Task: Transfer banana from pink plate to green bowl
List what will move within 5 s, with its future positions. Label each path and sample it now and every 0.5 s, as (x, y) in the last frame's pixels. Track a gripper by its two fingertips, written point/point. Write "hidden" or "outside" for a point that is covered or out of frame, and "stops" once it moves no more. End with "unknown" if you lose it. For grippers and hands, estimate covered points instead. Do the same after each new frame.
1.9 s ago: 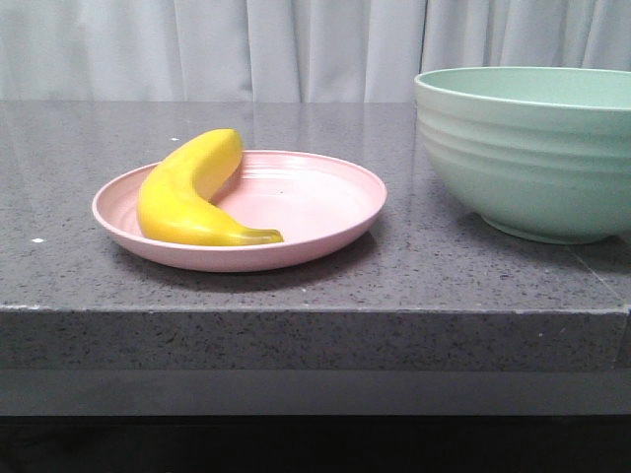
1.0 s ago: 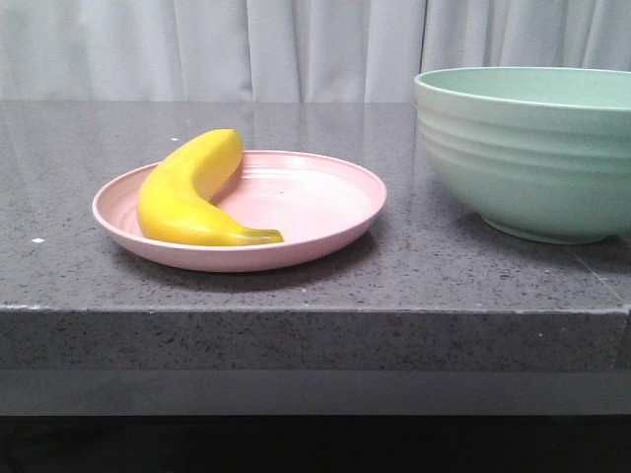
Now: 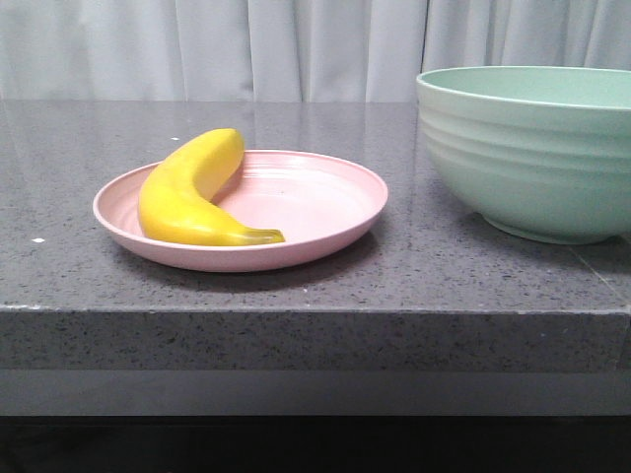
yellow banana: (194, 192) (194, 192) (194, 192) (194, 192) (194, 192) (197, 191) (210, 186) (251, 69) (322, 17) stops
robot's left gripper: outside outside outside outside (114, 152)/(193, 146) (142, 211)/(220, 210) (174, 188)/(210, 188) (207, 91)/(240, 88) outside outside outside

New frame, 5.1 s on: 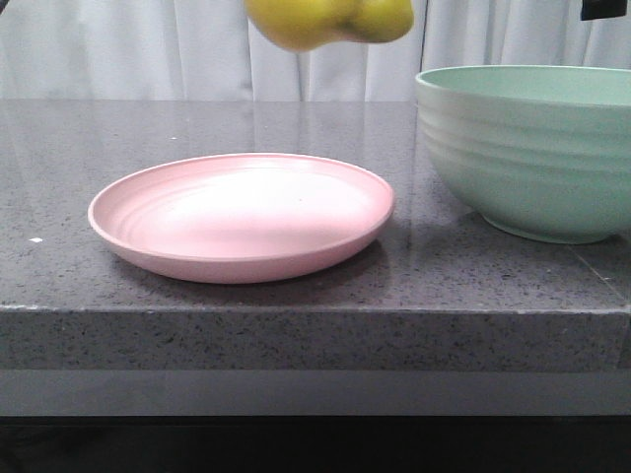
yellow banana: (325, 12) (464, 5) (498, 55) (526, 97) (530, 110) stops
robot's right gripper: outside outside outside outside/(597, 16) outside outside outside outside outside stops

